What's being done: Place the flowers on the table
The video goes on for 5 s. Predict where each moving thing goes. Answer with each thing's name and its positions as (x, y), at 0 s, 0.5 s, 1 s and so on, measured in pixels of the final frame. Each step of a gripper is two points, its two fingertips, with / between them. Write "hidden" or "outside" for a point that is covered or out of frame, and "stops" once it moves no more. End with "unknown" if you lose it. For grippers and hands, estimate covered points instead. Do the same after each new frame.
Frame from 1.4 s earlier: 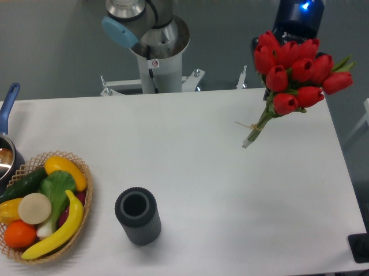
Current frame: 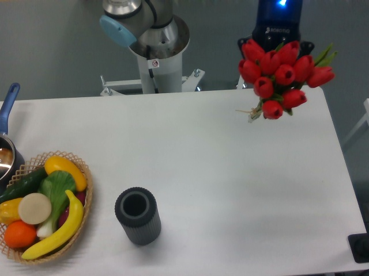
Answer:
red tulip bouquet: (281, 79) (249, 102) (231, 123) (228, 142) (225, 158) (220, 168) (216, 177) (213, 182) (209, 185) (205, 186) (202, 186)
gripper: (277, 93)/(259, 92) (256, 105)/(241, 105) (236, 117)/(223, 115) (235, 136)/(223, 133) (230, 148)/(218, 146) (226, 158)/(214, 155) (222, 166)/(210, 163) (220, 171)/(208, 168) (217, 175)/(203, 172) (215, 176)/(200, 172) (228, 175)/(196, 167)

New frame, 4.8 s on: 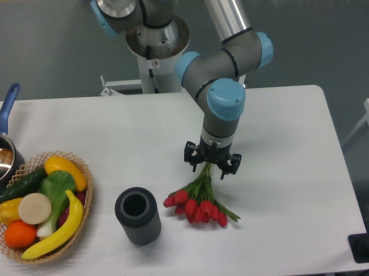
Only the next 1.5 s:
gripper: (220, 176)/(197, 170) (241, 170)/(206, 163) (263, 124)/(229, 114) (276, 79)/(246, 65)

